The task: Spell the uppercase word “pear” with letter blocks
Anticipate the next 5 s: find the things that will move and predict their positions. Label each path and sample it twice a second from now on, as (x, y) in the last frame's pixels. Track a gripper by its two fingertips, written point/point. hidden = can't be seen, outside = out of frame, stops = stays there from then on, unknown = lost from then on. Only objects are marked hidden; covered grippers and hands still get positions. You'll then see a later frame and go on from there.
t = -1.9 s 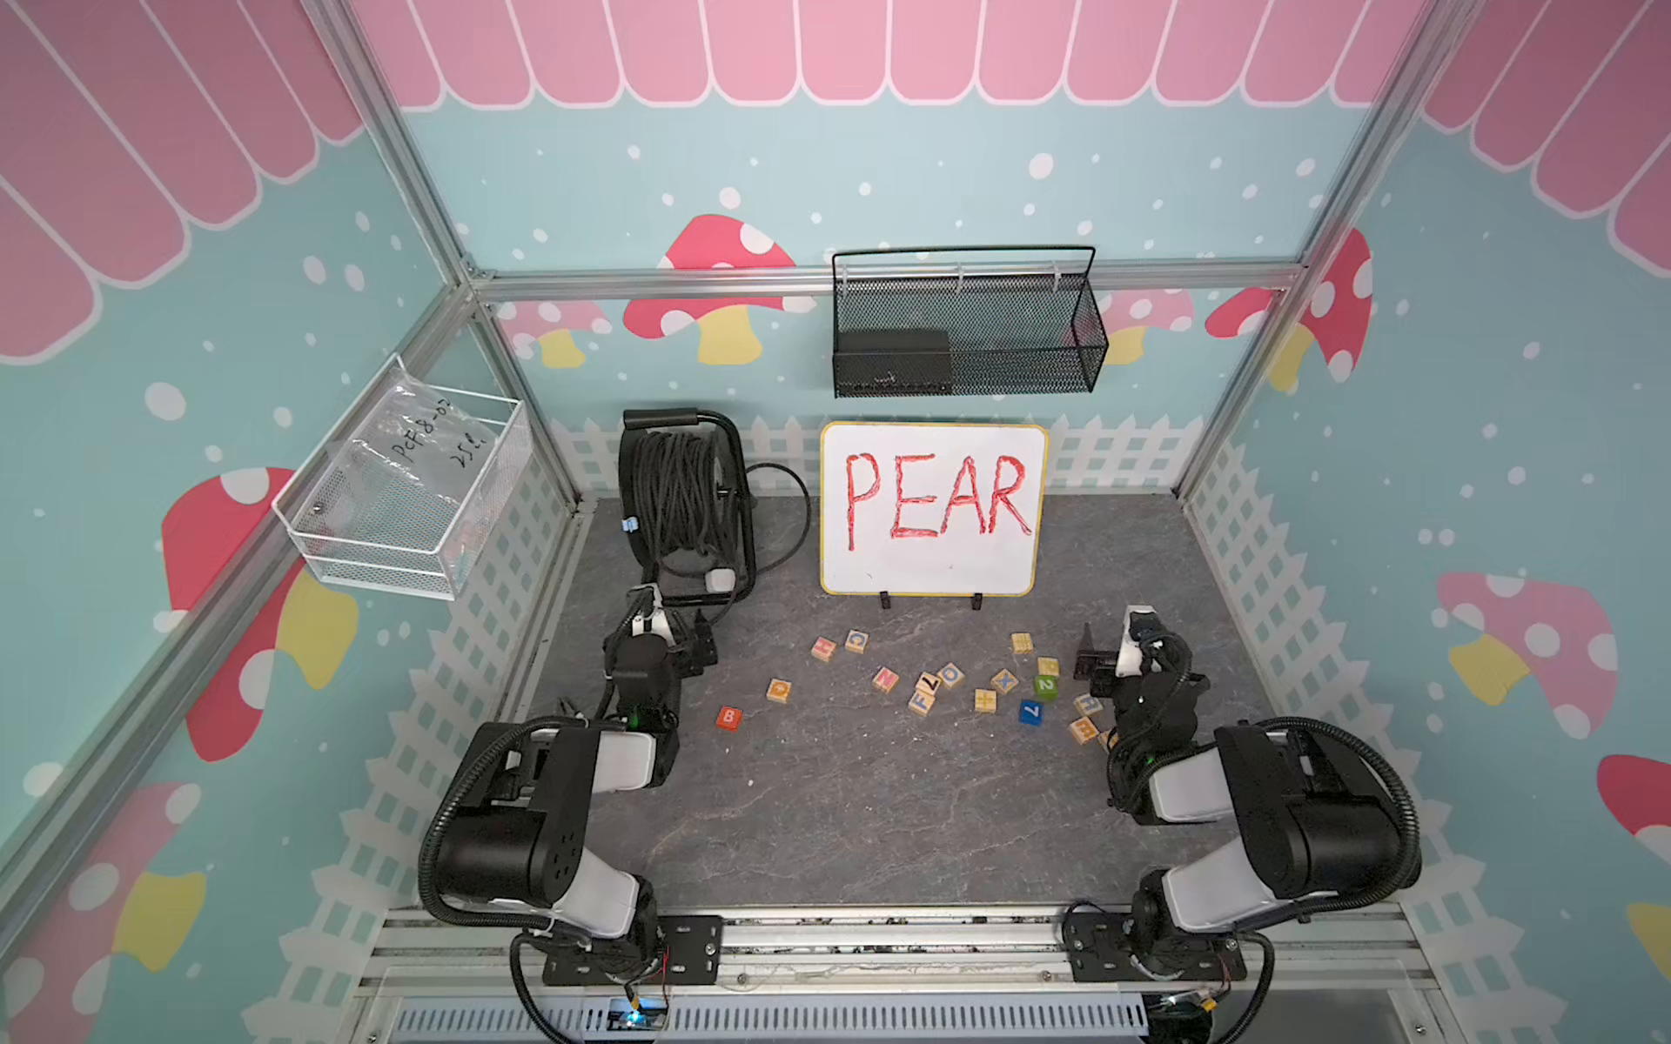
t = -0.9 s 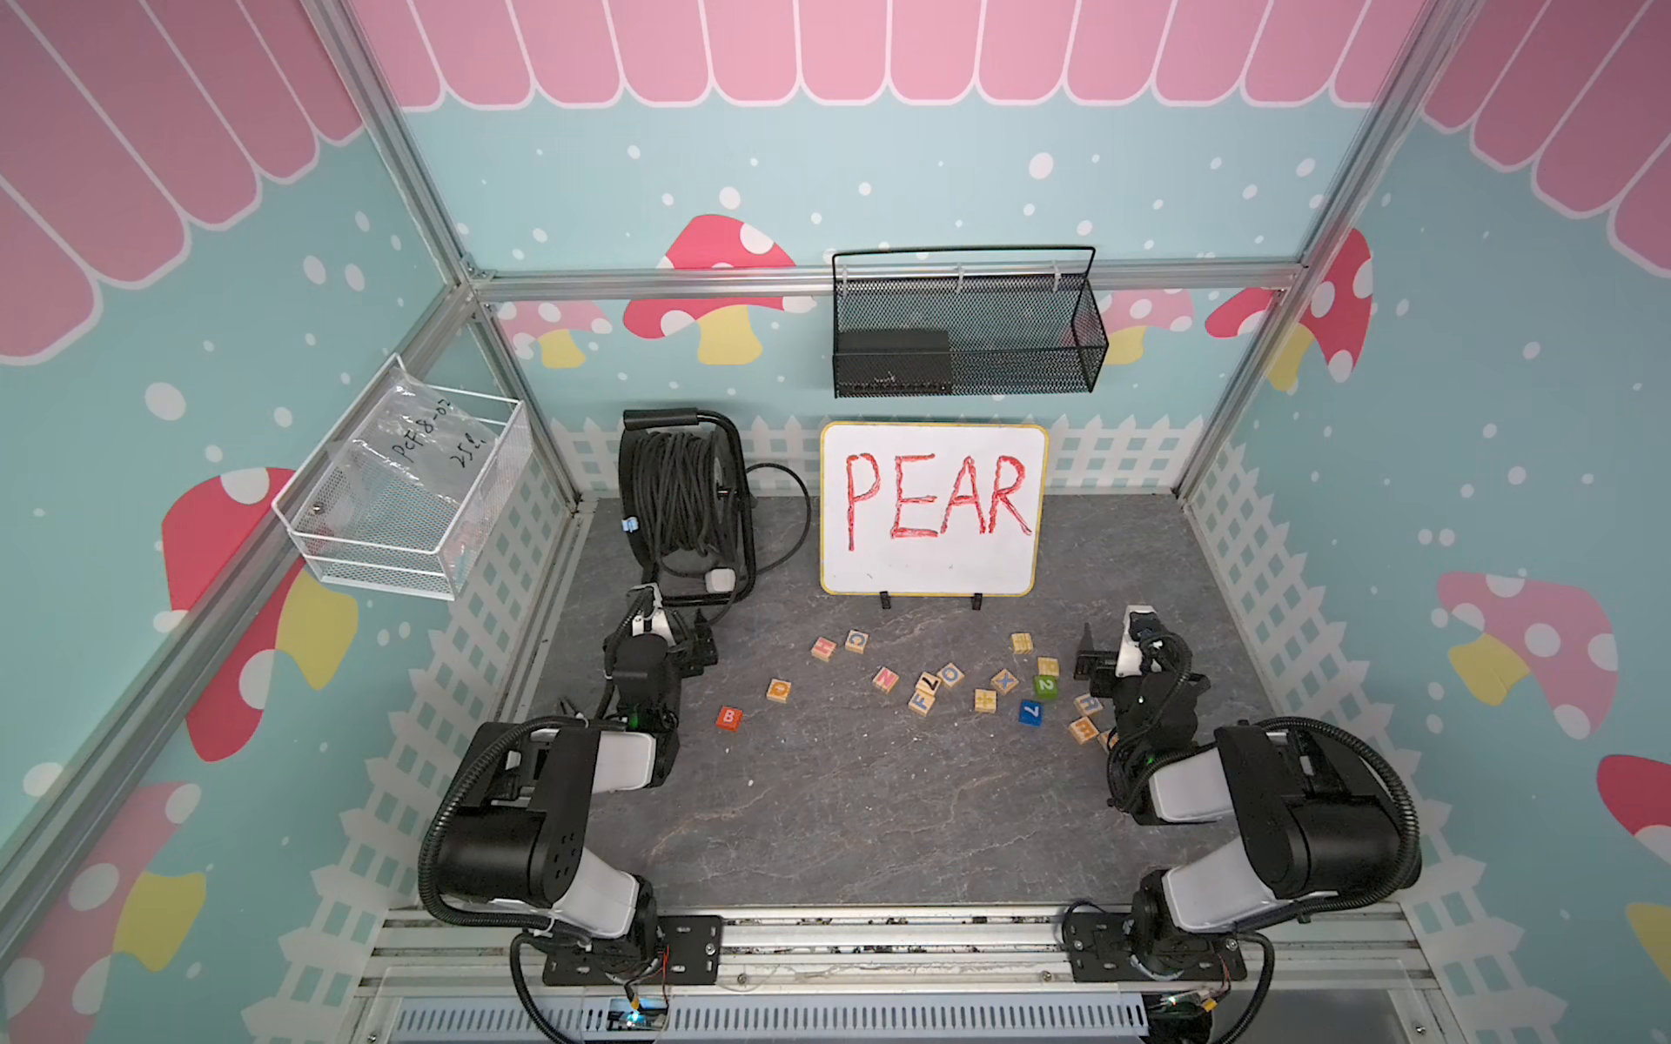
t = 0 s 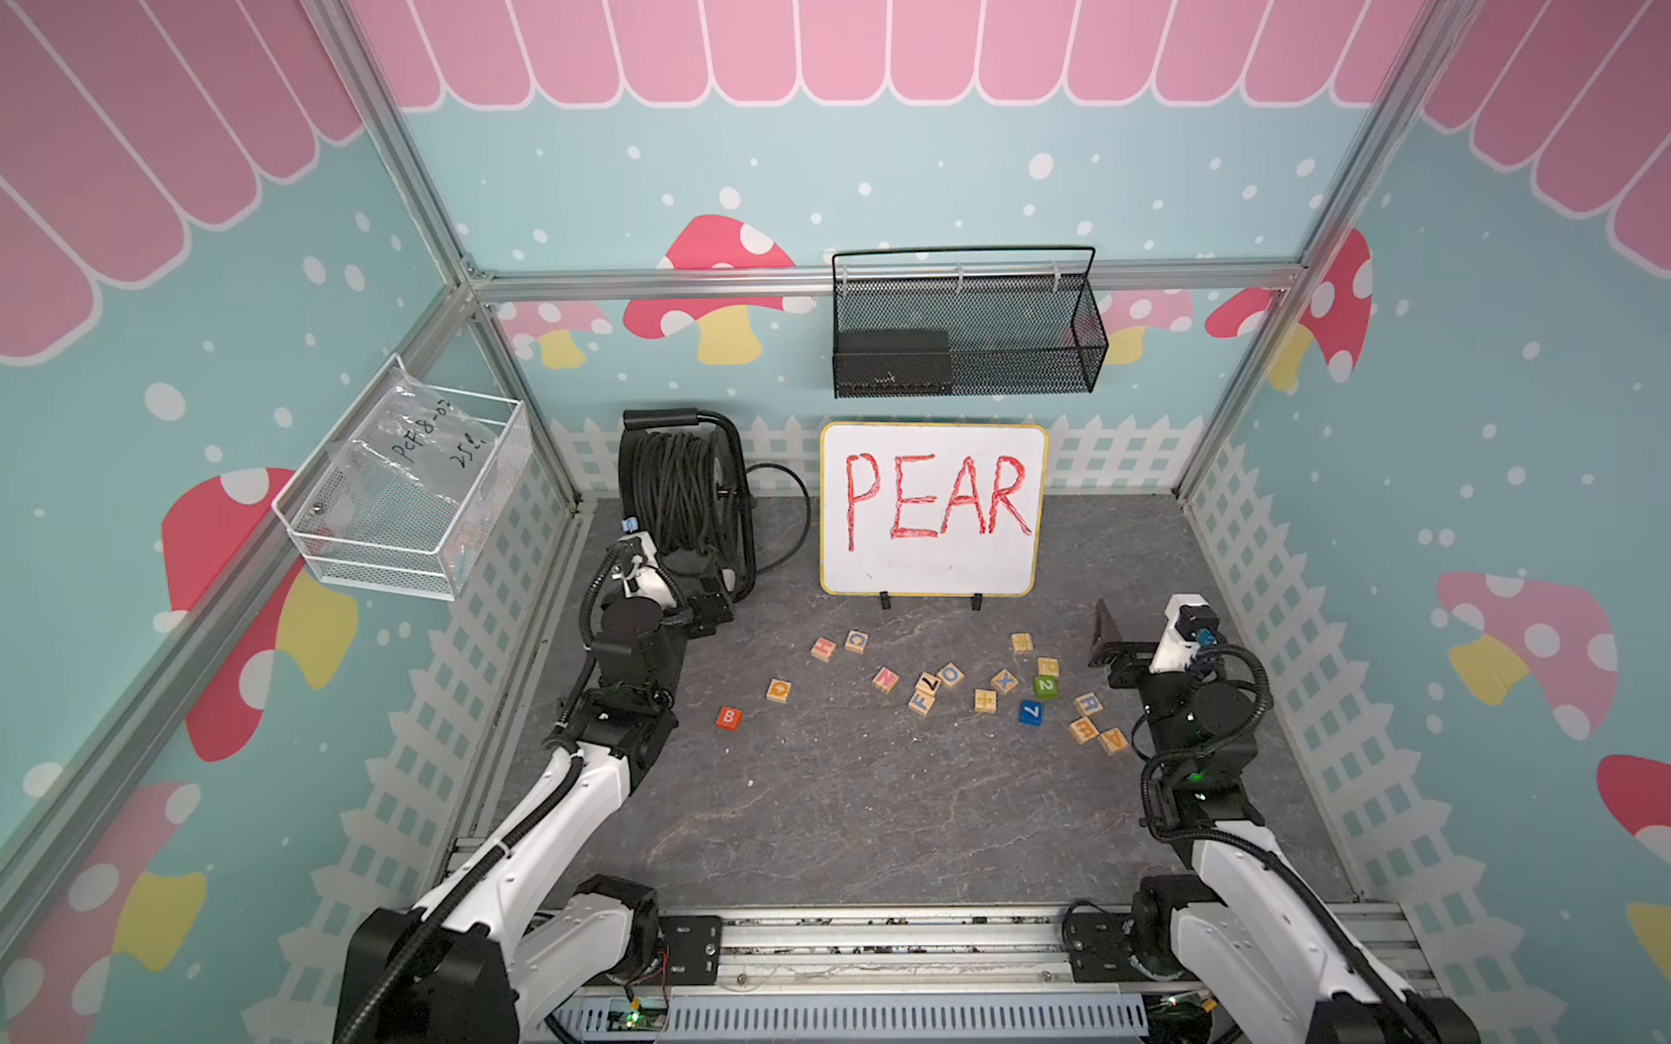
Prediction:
robot's left gripper: (650, 572)/(718, 559) (817, 669)/(875, 665) (846, 704)/(900, 700) (815, 677)/(876, 677) (803, 681)/(868, 682) (797, 686)/(864, 687) (793, 686)/(861, 686) (779, 684)/(847, 684) (690, 691)/(760, 678) (686, 722)/(753, 704) (683, 737)/(749, 716)
robot's right gripper: (1103, 601)/(1171, 606) (973, 666)/(1012, 663) (938, 705)/(968, 707) (990, 649)/(1038, 666) (1034, 639)/(1082, 650) (1030, 653)/(1064, 659) (1034, 659)/(1054, 663) (1029, 633)/(1046, 634) (915, 680)/(930, 670) (862, 776)/(872, 760) (847, 782)/(854, 764)

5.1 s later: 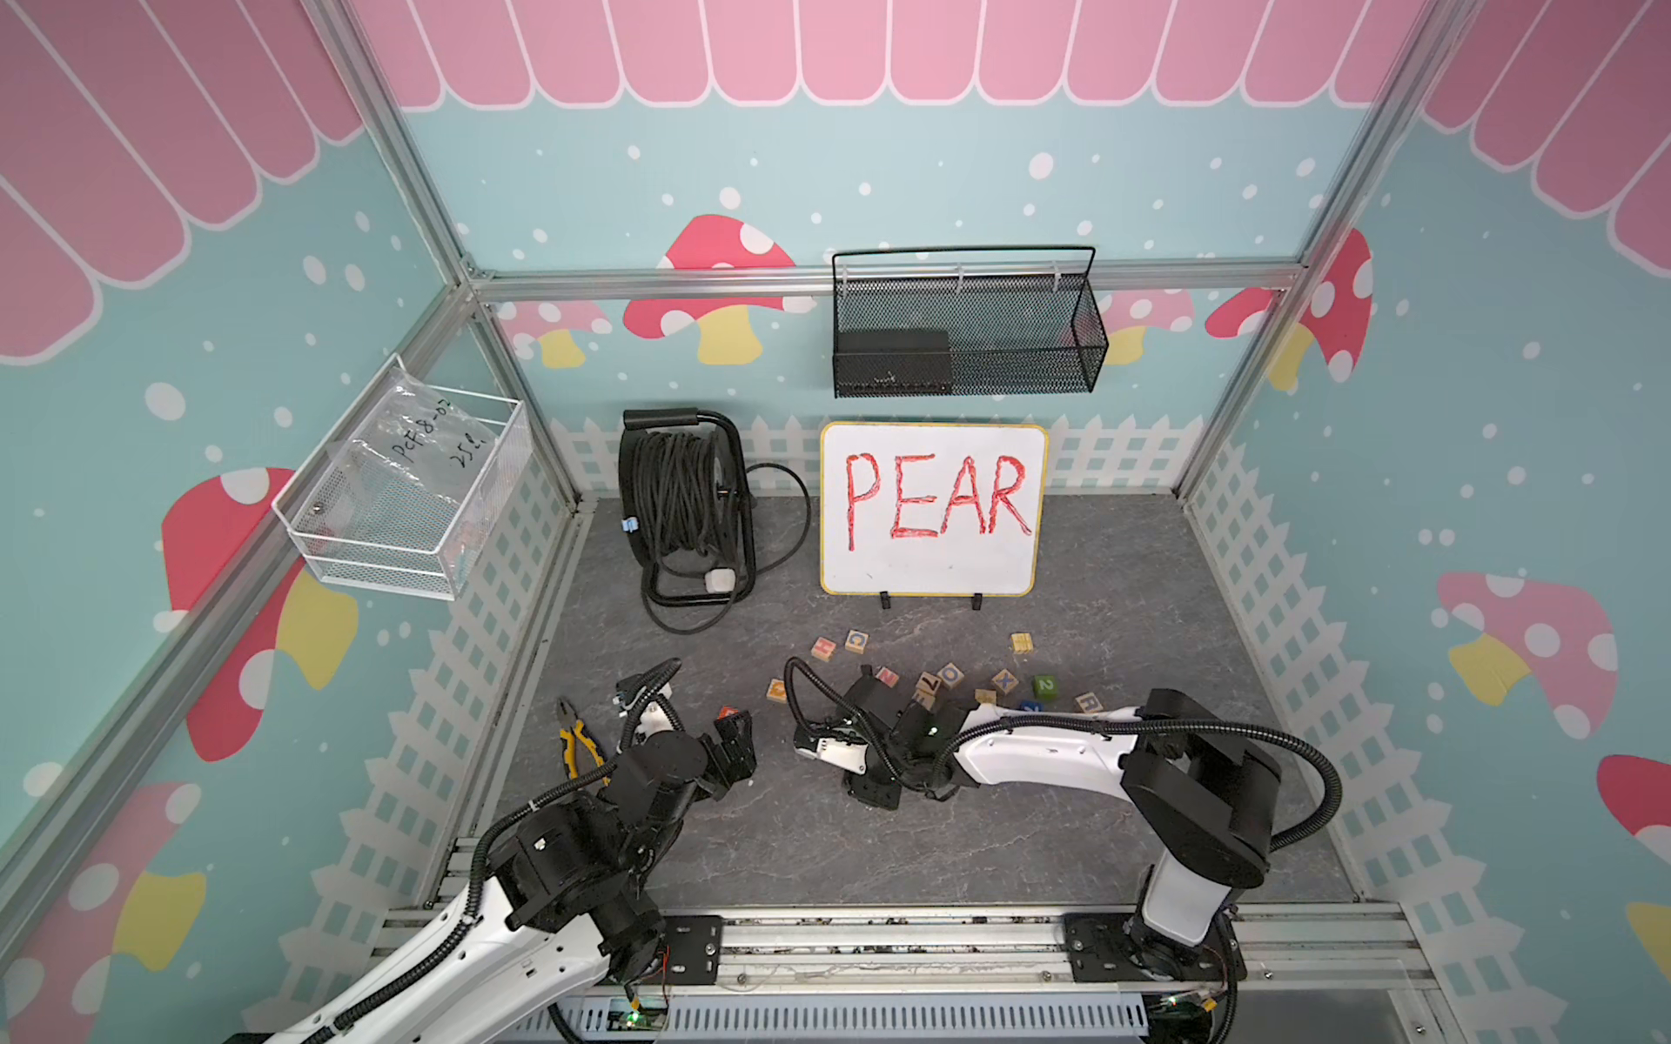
robot's left gripper: (682, 738)/(748, 717) (680, 743)/(745, 720) (709, 753)/(774, 745) (732, 753)/(797, 755) (784, 722)/(846, 739) (856, 666)/(915, 692) (895, 628)/(953, 661) (901, 649)/(955, 685) (913, 661)/(966, 704) (937, 694)/(987, 746) (937, 705)/(988, 762)
robot's right gripper: (845, 782)/(851, 764) (838, 790)/(842, 771) (834, 792)/(840, 767) (824, 780)/(836, 741) (850, 734)/(880, 697) (958, 665)/(1004, 662) (1037, 650)/(1081, 665) (1059, 670)/(1097, 691) (1069, 719)/(1098, 747) stops

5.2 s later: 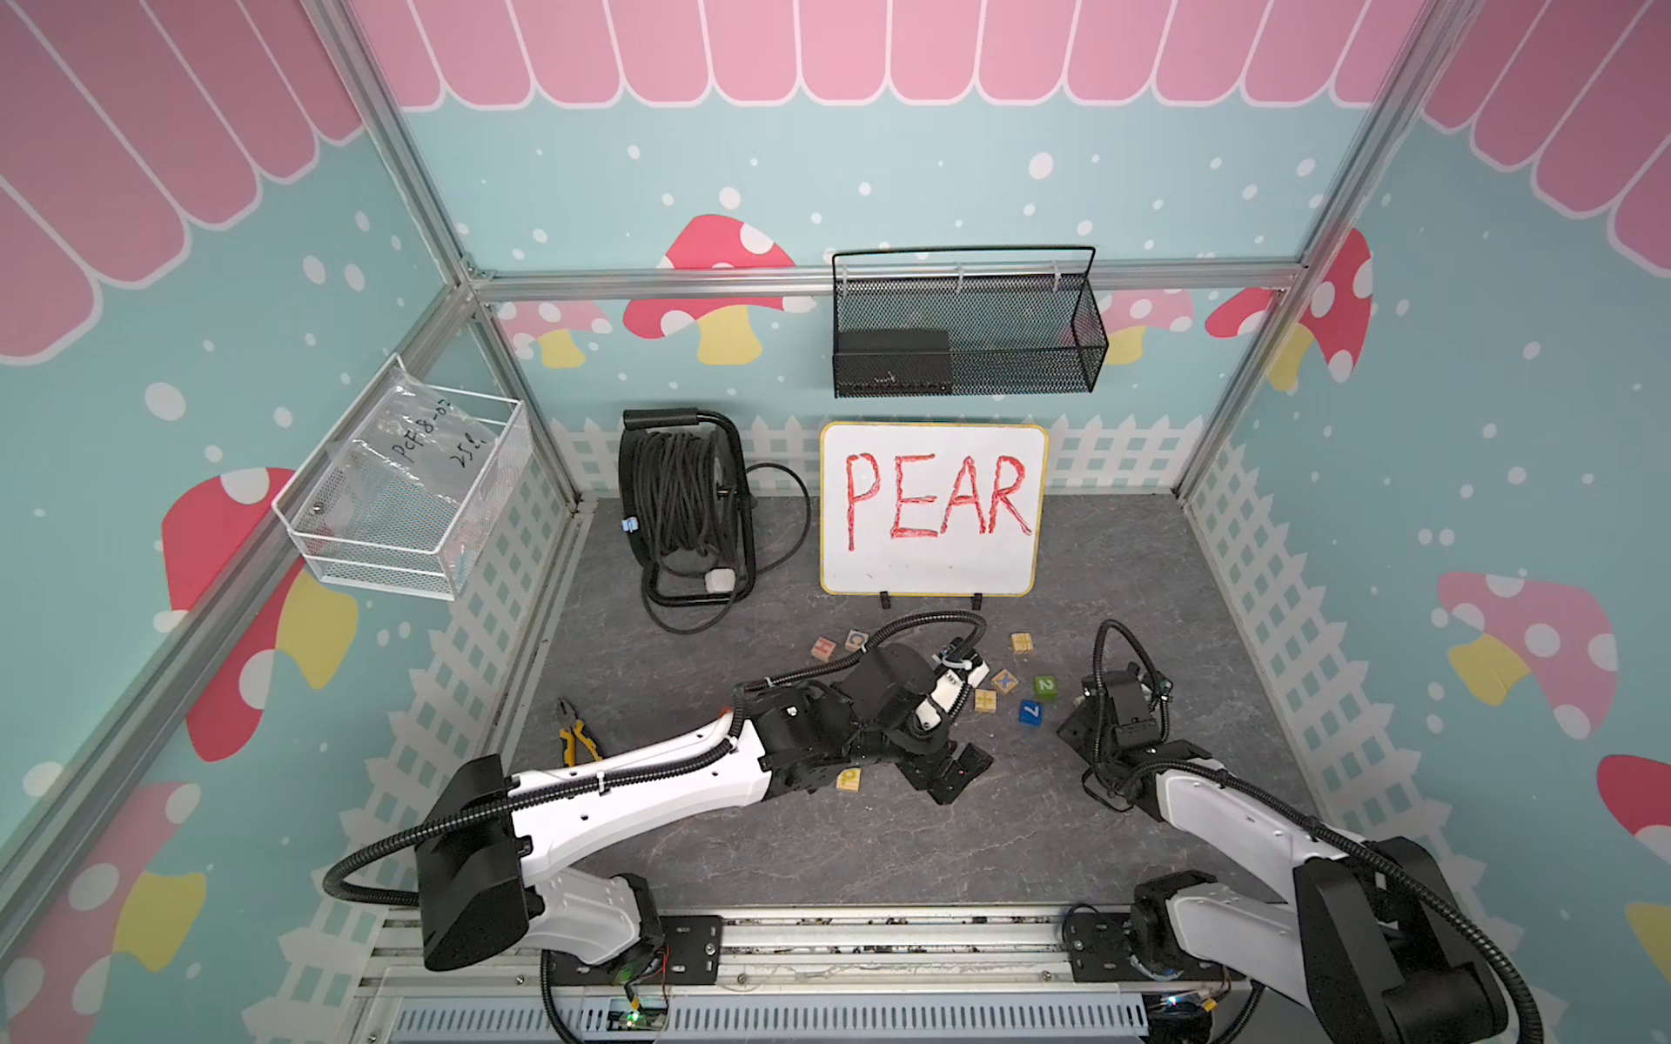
robot's left gripper: (938, 705)/(989, 763) (934, 700)/(985, 759) (932, 697)/(983, 756) (918, 683)/(974, 738) (825, 711)/(890, 738) (779, 707)/(847, 719) (773, 707)/(841, 718) stops
robot's right gripper: (1074, 717)/(1098, 744) (1072, 715)/(1088, 731) (1066, 714)/(1082, 723) (997, 653)/(1014, 650) (924, 675)/(937, 665) (874, 724)/(882, 708) (872, 763)/(879, 744) (867, 778)/(873, 759) (864, 787)/(869, 768) stops

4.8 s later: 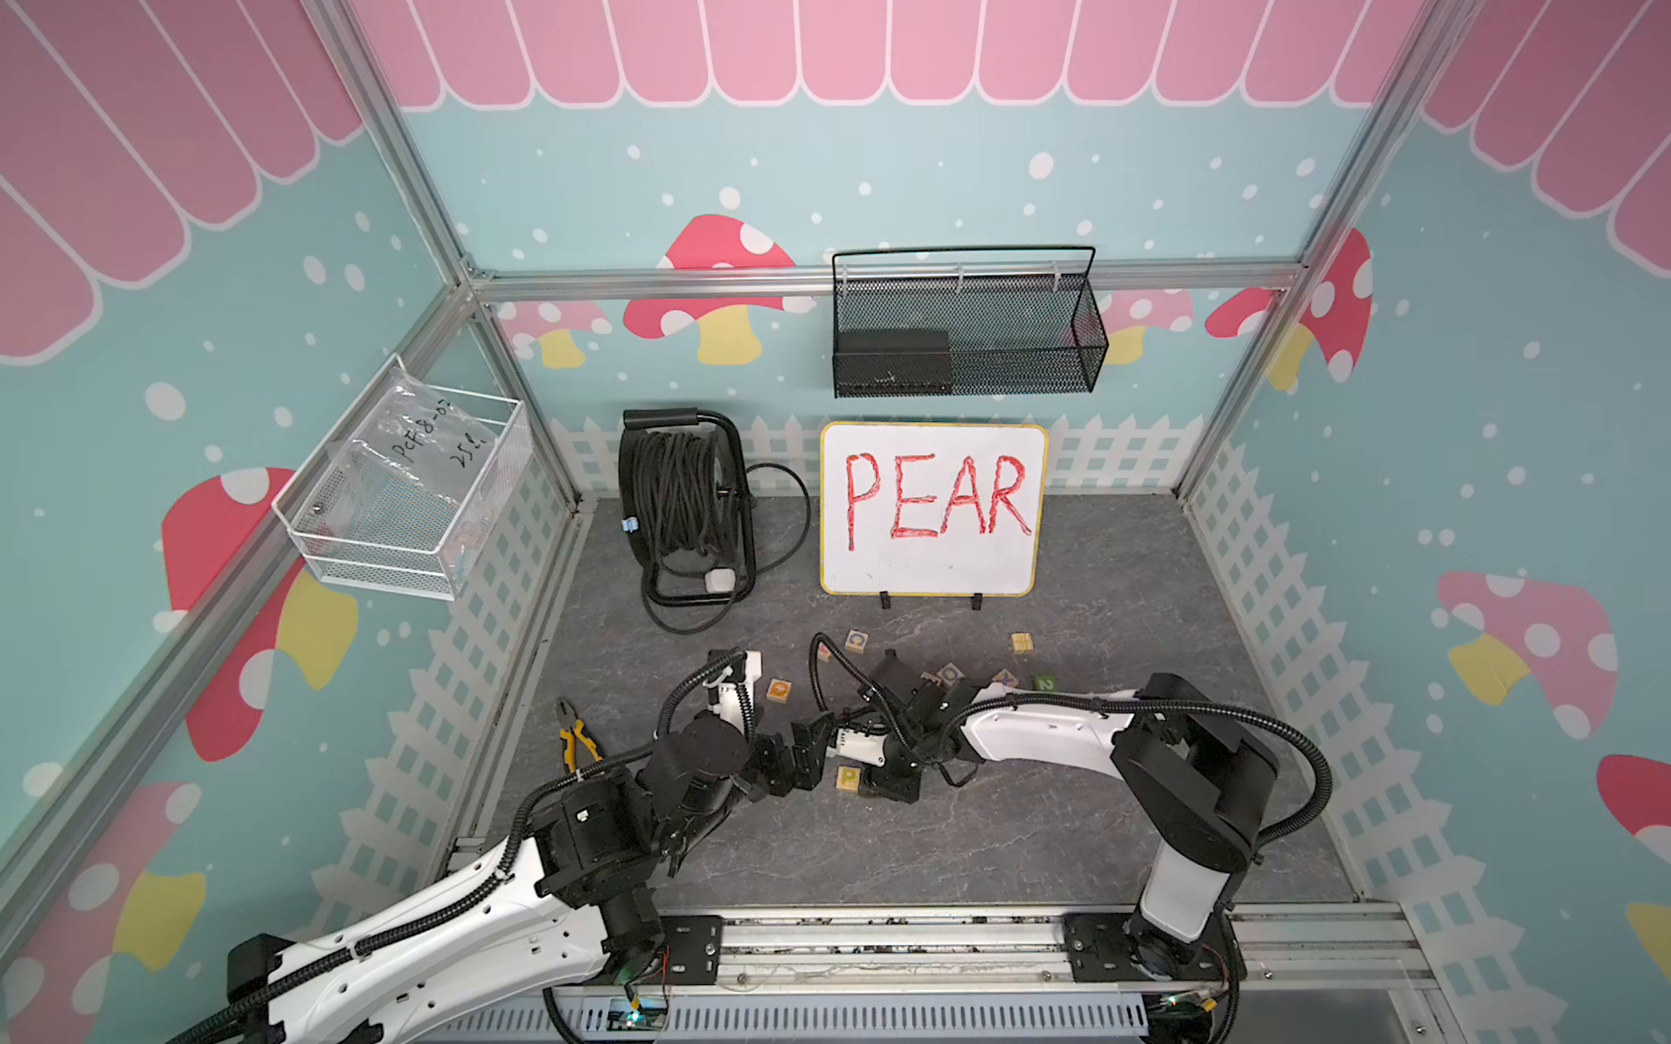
robot's left gripper: (765, 708)/(832, 717) (764, 708)/(831, 717) (765, 708)/(832, 717) (807, 696)/(873, 720) (878, 675)/(942, 713) (904, 659)/(964, 698) stops
robot's right gripper: (861, 793)/(868, 769) (859, 798)/(868, 764) (853, 763)/(870, 723) (916, 686)/(966, 659) (1028, 653)/(1090, 672) (1104, 655)/(1162, 697) (1100, 679)/(1150, 723) (1109, 697)/(1152, 744) (1106, 698)/(1139, 737) (1112, 716)/(1140, 748) (1111, 714)/(1133, 738)

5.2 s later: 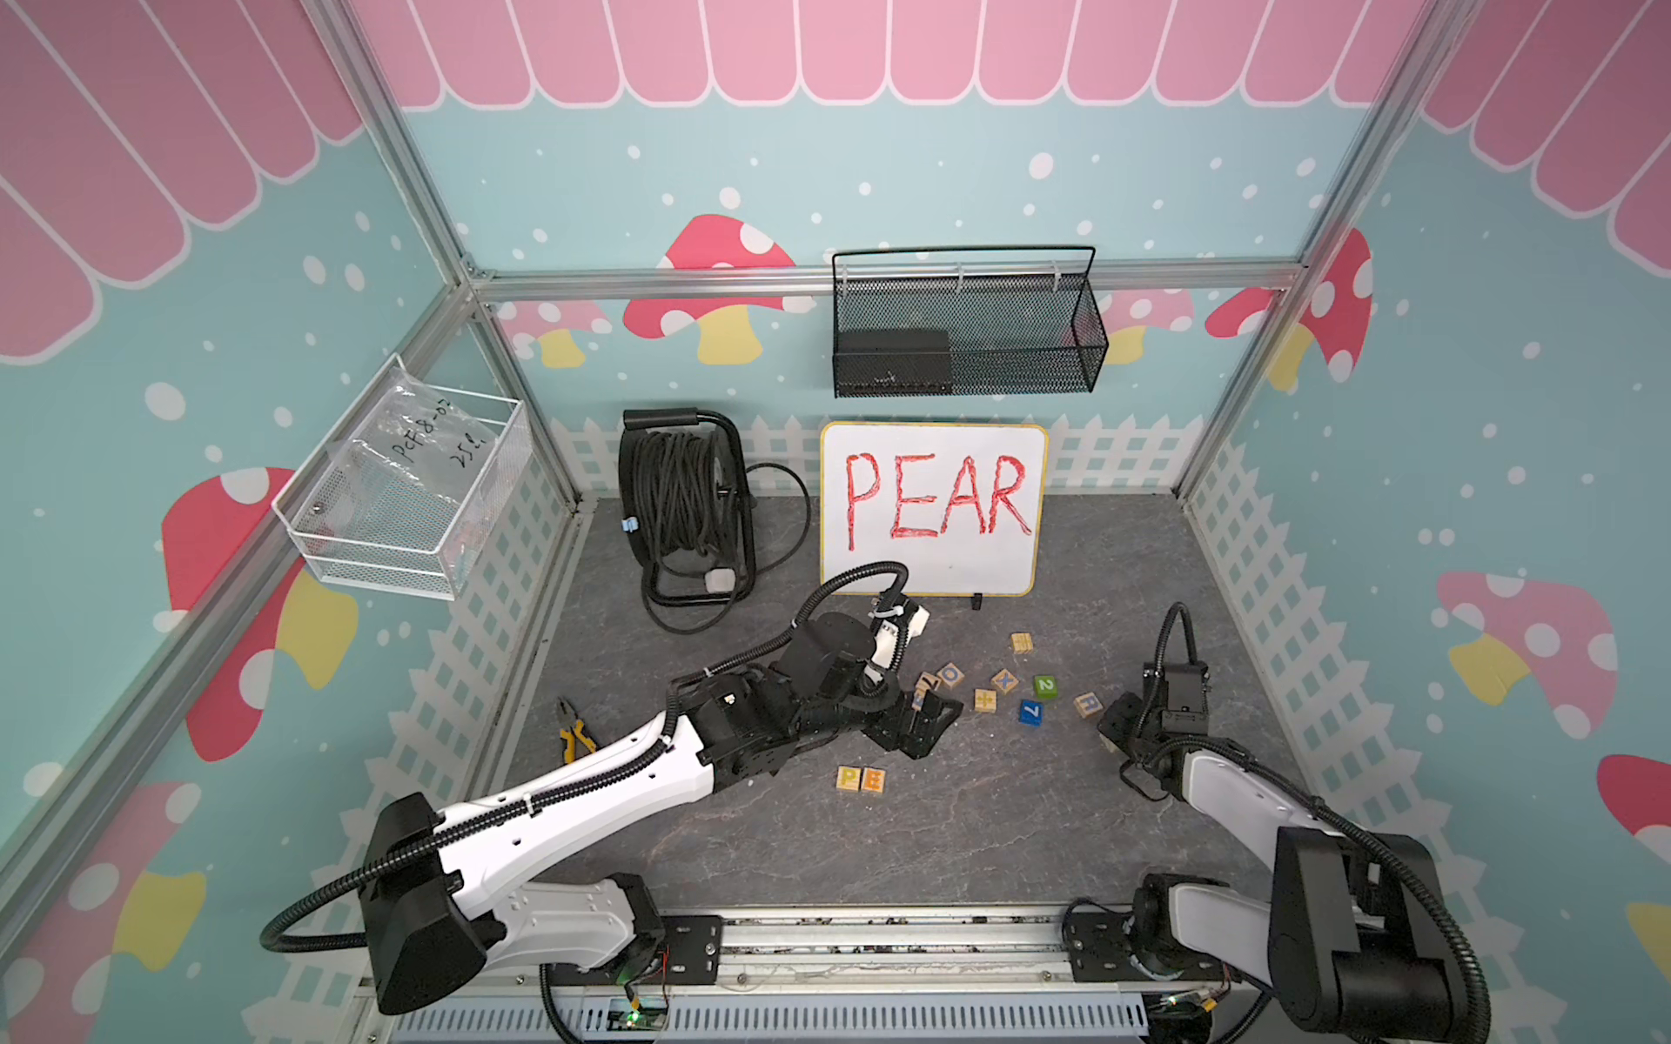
robot's left gripper: (901, 670)/(960, 709) (900, 669)/(959, 709) (900, 670)/(959, 710) (899, 669)/(959, 710) (898, 668)/(958, 709) (854, 645)/(922, 678) (767, 692)/(831, 709) (756, 692)/(822, 702) stops
robot's right gripper: (1110, 714)/(1130, 735) (1099, 715)/(1121, 734) (1087, 717)/(1111, 734) (1074, 721)/(1092, 729) (1025, 702)/(1042, 704) (934, 720)/(949, 713) (910, 743)/(922, 731) (900, 777)/(911, 764) (894, 785)/(912, 765) (905, 792)/(926, 773) (915, 785)/(938, 768)

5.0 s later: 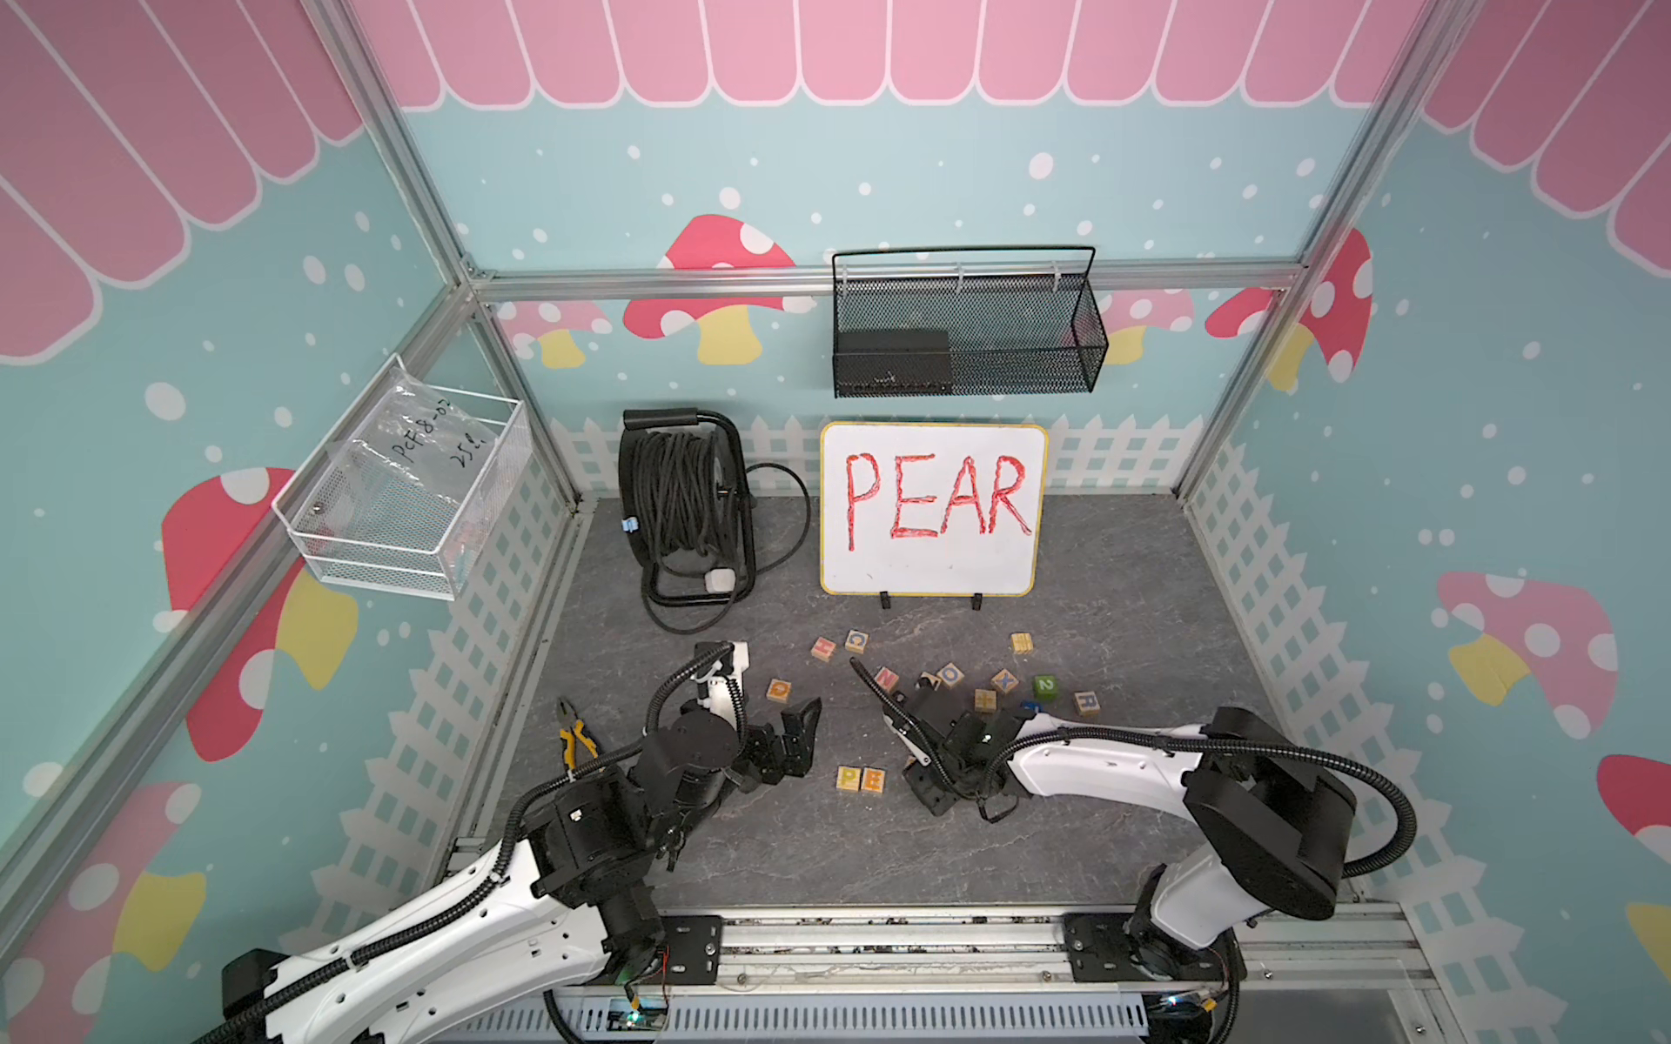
robot's left gripper: (750, 694)/(819, 703) (767, 679)/(836, 690) (770, 669)/(839, 681) (772, 670)/(839, 683) (788, 705)/(854, 721) stops
robot's right gripper: (915, 784)/(939, 768) (932, 771)/(957, 759) (929, 757)/(954, 747) (927, 743)/(955, 740) (909, 756)/(936, 756) (903, 756)/(931, 756) (897, 759)/(924, 758) (904, 758)/(921, 757) (909, 775)/(927, 775) (902, 784)/(919, 784) (892, 785)/(909, 785)

